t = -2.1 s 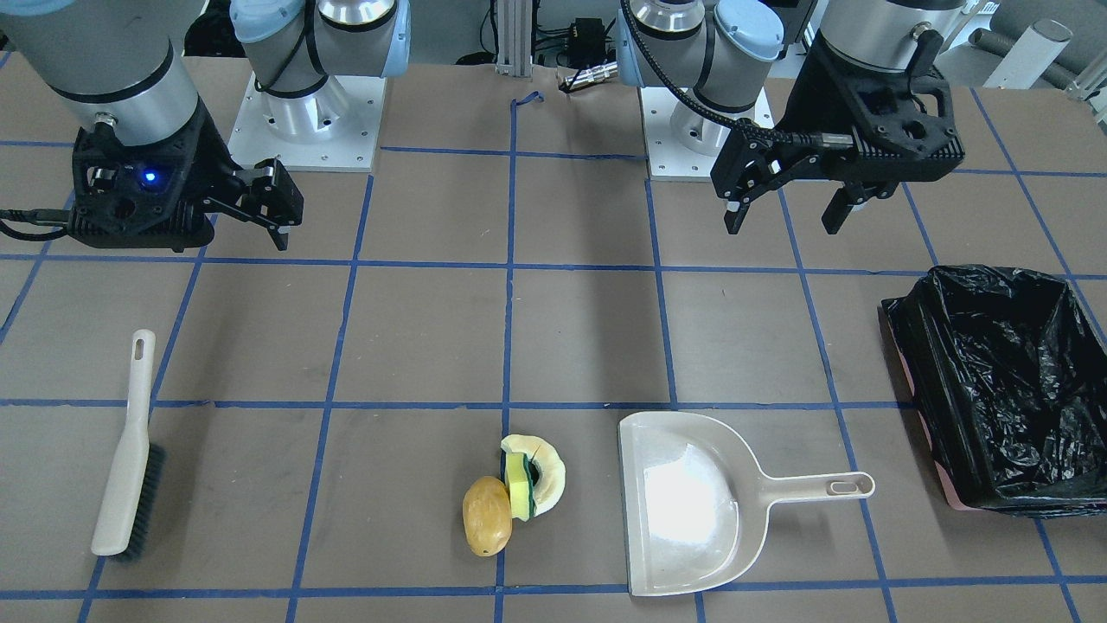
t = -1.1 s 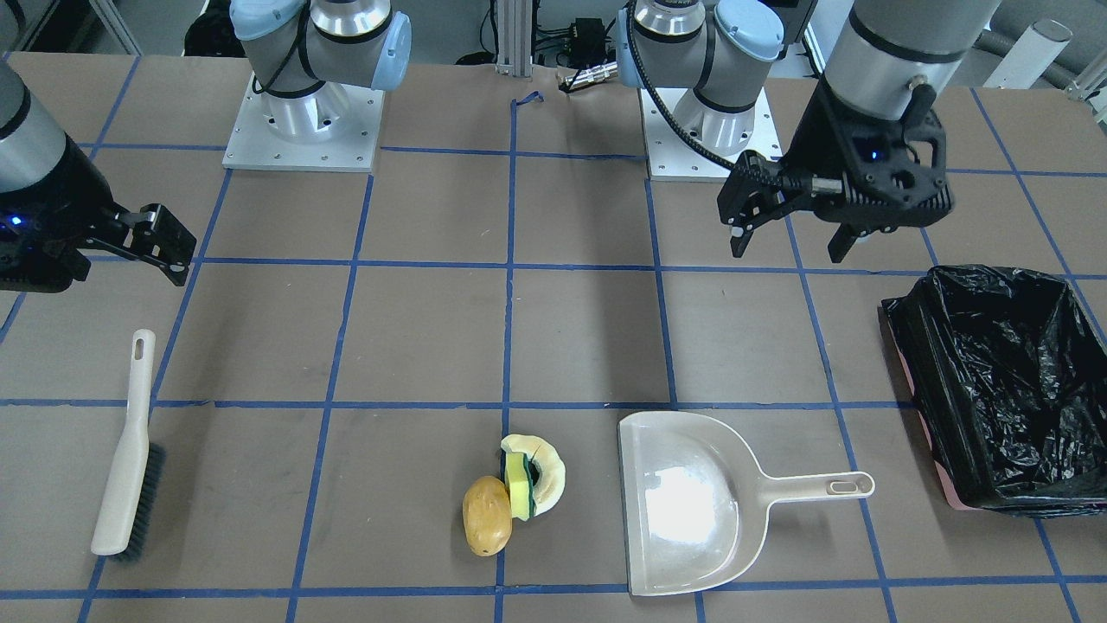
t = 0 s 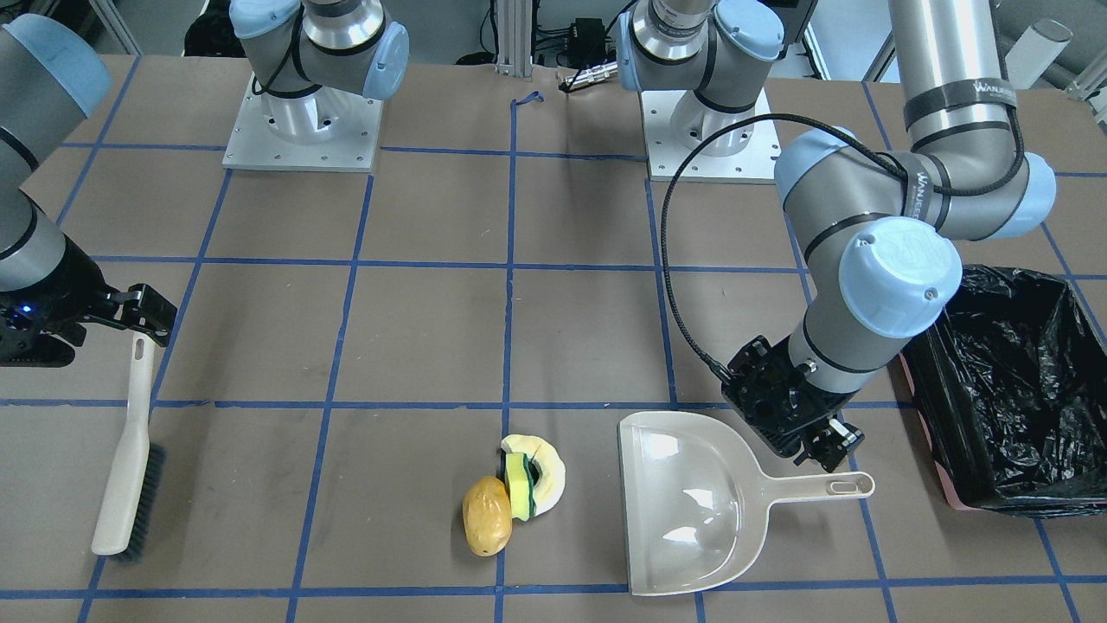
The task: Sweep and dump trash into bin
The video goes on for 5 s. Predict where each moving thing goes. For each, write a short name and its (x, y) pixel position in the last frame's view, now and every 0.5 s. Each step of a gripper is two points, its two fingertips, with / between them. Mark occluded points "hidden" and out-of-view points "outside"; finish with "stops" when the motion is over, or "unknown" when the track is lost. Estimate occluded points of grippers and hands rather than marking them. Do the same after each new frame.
white hand brush with dark bristles: (130, 453) (130, 453) (130, 453) (130, 453) (130, 453) (130, 453) (129, 456) (135, 468) (212, 457) (285, 449) (338, 452)
robot's left gripper: (794, 459)/(740, 402) (807, 505)/(775, 436) (806, 512)/(791, 442) (809, 514)/(793, 446) (816, 521)/(796, 455) (817, 518)/(802, 470) (814, 510)/(804, 478) (813, 507)/(806, 482) (814, 503)/(808, 478) (806, 500)/(801, 476) (803, 499)/(797, 474)
robot's right gripper: (166, 340)/(87, 339) (166, 358)/(92, 361) (172, 377)/(105, 379) (171, 383)/(113, 385) (171, 381)/(116, 384) (160, 384)/(128, 386) (154, 386)/(135, 387) (165, 396)/(145, 397) (239, 384)/(219, 383) (322, 374)/(302, 372) (389, 365)/(370, 364)

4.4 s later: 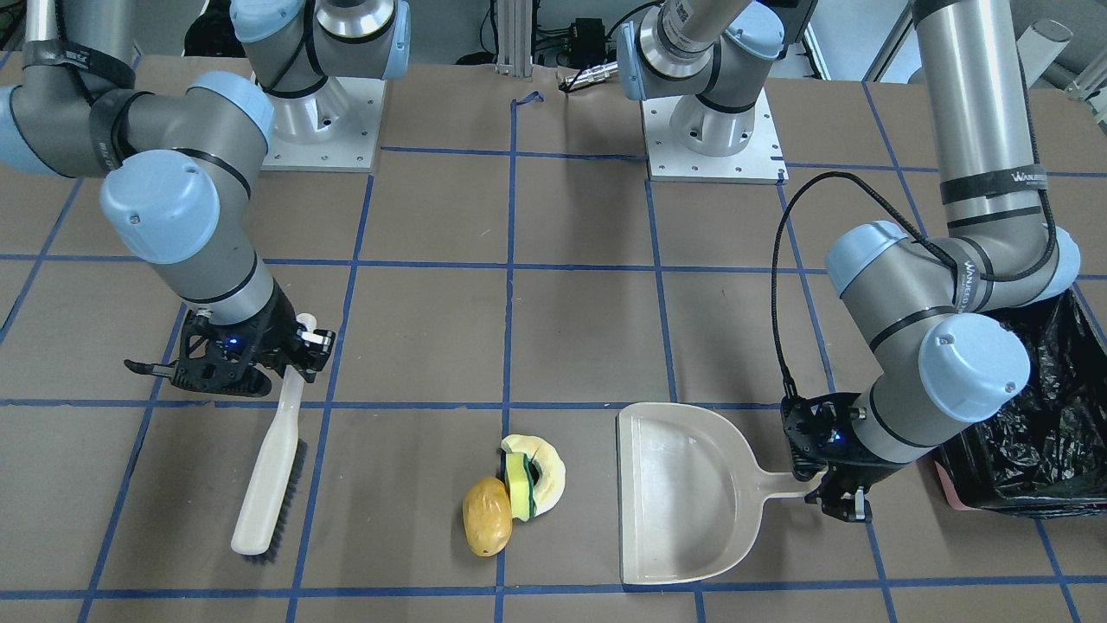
white hand brush with dark bristles: (277, 448) (330, 452) (383, 455) (423, 458) (451, 459) (480, 460) (513, 457) (545, 454) (576, 450) (604, 442) (631, 435)
orange-brown potato: (486, 516) (486, 516) (486, 516) (492, 516) (504, 518) (516, 519) (546, 522) (575, 526) (603, 529) (627, 536) (651, 542)
yellow and green sponge: (519, 485) (519, 485) (519, 485) (523, 485) (532, 486) (540, 486) (569, 486) (597, 485) (623, 484) (642, 483) (661, 482)
pale curved pastry: (538, 472) (538, 472) (538, 472) (540, 472) (545, 470) (551, 469) (580, 468) (608, 466) (636, 466) (659, 466) (682, 467)
robot's right gripper: (310, 375)/(290, 374) (380, 367)/(362, 365) (416, 365)/(397, 364) (451, 373)/(432, 372) (473, 378)/(455, 376) (503, 383)/(486, 381) (536, 379)/(519, 377) (576, 374)/(559, 372) (604, 376)/(587, 373) (642, 374)/(625, 370) (670, 361)/(653, 357)

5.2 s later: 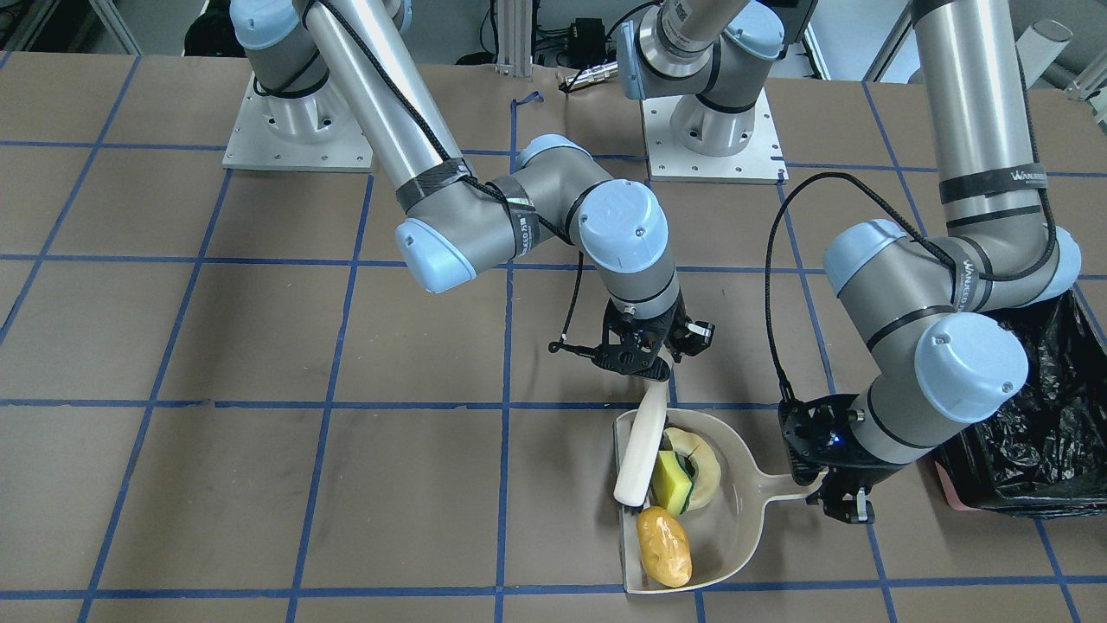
white hand brush with dark bristles: (645, 431) (628, 433) (604, 438) (525, 446) (395, 454) (266, 462) (171, 468) (87, 473) (112, 466) stops
white plastic dustpan: (709, 497) (709, 497) (708, 496) (710, 489) (715, 477) (723, 464) (841, 407) (956, 351) (1047, 315) (1073, 303) (1097, 291)
orange-brown potato: (662, 545) (661, 545) (659, 544) (664, 539) (678, 530) (695, 519) (833, 457) (968, 396) (1071, 354) stops
yellow and green sponge: (671, 481) (662, 481) (657, 481) (660, 475) (668, 462) (680, 448) (811, 391) (940, 336) (1042, 300) (1070, 290) (1094, 282)
pale curved pastry: (694, 467) (691, 466) (688, 465) (689, 456) (694, 442) (702, 426) (820, 370) (937, 317) (1037, 283) (1065, 270) (1091, 258)
robot's left gripper: (809, 501)/(803, 477) (807, 501)/(801, 477) (804, 500)/(799, 475) (803, 501)/(797, 476) (803, 492)/(796, 467) (828, 460)/(817, 434) (929, 393)/(916, 368) (1062, 339)/(1046, 315) outside outside outside
robot's right gripper: (676, 354)/(659, 350) (659, 353)/(641, 350) (636, 357)/(617, 354) (561, 359)/(541, 358) (426, 361)/(404, 360) (295, 372)/(271, 372) (173, 389)/(150, 389) (132, 394)/(111, 393) (146, 391)/(126, 391) stops

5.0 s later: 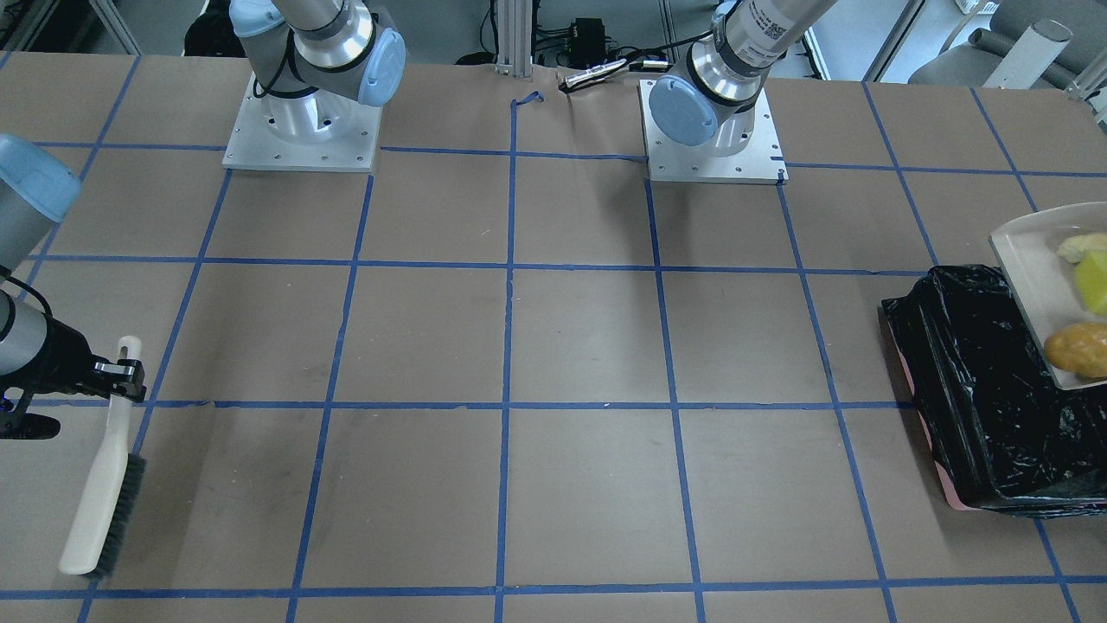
white plastic dustpan: (1097, 291) (1095, 287) (1094, 284) (1056, 310) (982, 364) (909, 418) (843, 448) (779, 470) (730, 487) (725, 492) (719, 496)
orange-brown potato: (1081, 350) (1040, 367) (999, 384) (979, 393) (979, 393) (979, 393) hidden hidden hidden hidden hidden
yellow and green sponge: (1097, 280) (1042, 305) (987, 330) (960, 344) (961, 345) (962, 347) hidden hidden hidden hidden hidden
robot's left gripper: outside outside outside outside outside (1077, 411)/(1066, 383) (916, 484)/(909, 457) (852, 505)/(848, 479) (830, 507)/(827, 482) (827, 514)/(823, 488) (821, 513)/(817, 487)
robot's right gripper: (142, 394)/(123, 394) (152, 391)/(133, 391) (155, 391)/(135, 390) (158, 390)/(133, 390) (154, 397)/(98, 396) (141, 381)/(64, 382) (205, 356)/(124, 358) (237, 300)/(149, 301) (278, 264)/(187, 268) (281, 223)/(188, 227) (282, 216)/(189, 221)

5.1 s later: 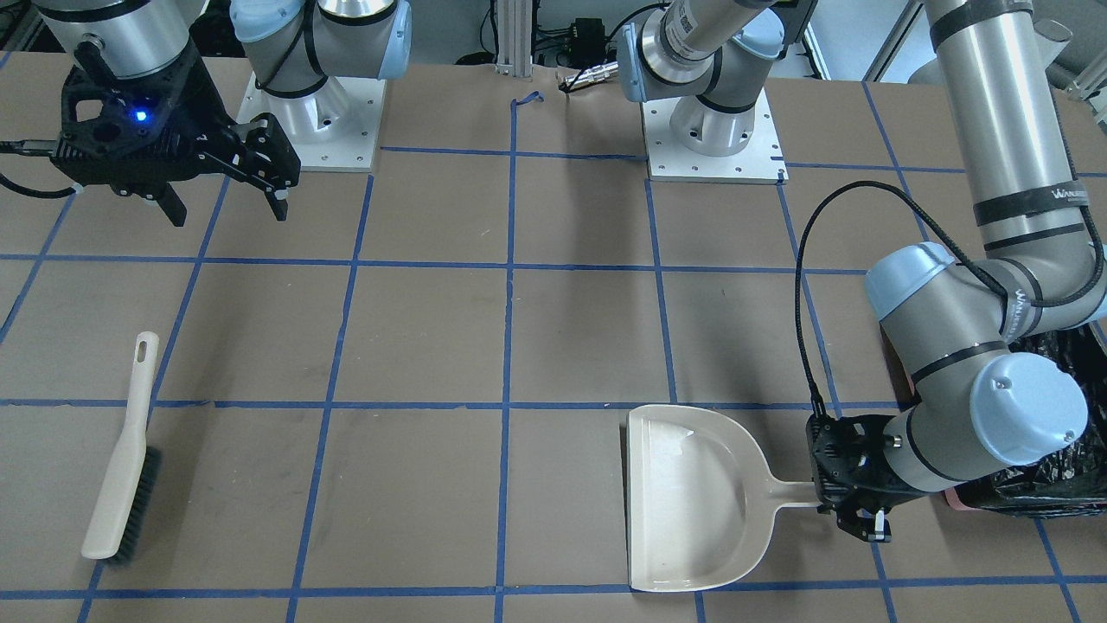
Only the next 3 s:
robot's left gripper: (820, 511)/(816, 485) (817, 509)/(812, 481) (825, 518)/(810, 456) (849, 470)/(815, 405) (841, 382)/(775, 321) (823, 254)/(739, 238) (795, 203)/(715, 208)

